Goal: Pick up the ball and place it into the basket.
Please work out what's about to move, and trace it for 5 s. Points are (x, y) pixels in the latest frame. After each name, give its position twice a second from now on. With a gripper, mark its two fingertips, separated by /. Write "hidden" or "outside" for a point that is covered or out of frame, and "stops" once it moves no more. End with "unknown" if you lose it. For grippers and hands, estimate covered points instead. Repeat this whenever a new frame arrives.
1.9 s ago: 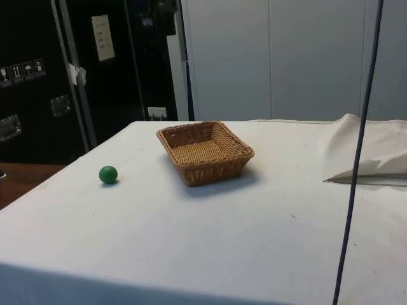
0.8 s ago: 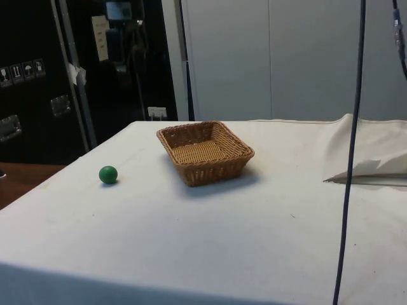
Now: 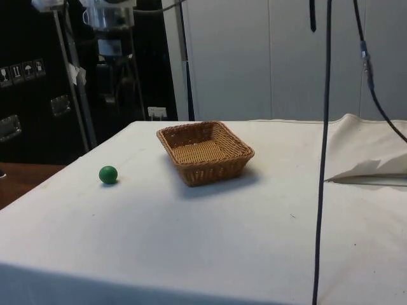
green ball: (108, 175) (108, 175) (108, 175) (108, 175) (108, 174) (108, 174) (104, 167) (98, 148) (97, 129) (105, 115) (119, 104)
black robot gripper: (113, 116)/(129, 102) (105, 134)/(123, 121) (100, 153)/(119, 140) (98, 167)/(116, 154) (99, 172)/(114, 161) (100, 178)/(112, 168) (96, 174)/(108, 165) (90, 155)/(102, 146) (88, 136)/(101, 127) (96, 122)/(108, 112) (110, 111)/(123, 101)

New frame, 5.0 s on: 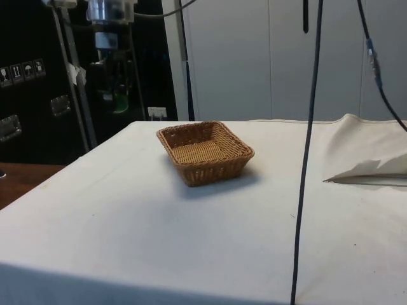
green ball: (119, 104) (140, 99) (160, 100) (182, 115) (199, 131) (205, 148) (198, 155) (186, 155) stops
black robot gripper: (110, 111)/(123, 101) (132, 106)/(144, 96) (153, 107)/(164, 98) (176, 122)/(185, 113) (194, 139)/(202, 129) (200, 155)/(208, 146) (195, 161)/(211, 151) (190, 153)/(207, 142) (176, 137)/(195, 130) (160, 134)/(181, 127) (144, 133)/(166, 125)

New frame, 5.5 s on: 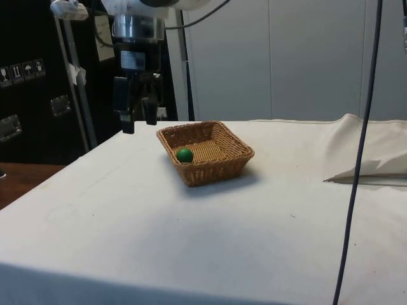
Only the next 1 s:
black robot gripper: (128, 132)/(151, 124) (130, 131)/(149, 123) (127, 124)/(144, 116)

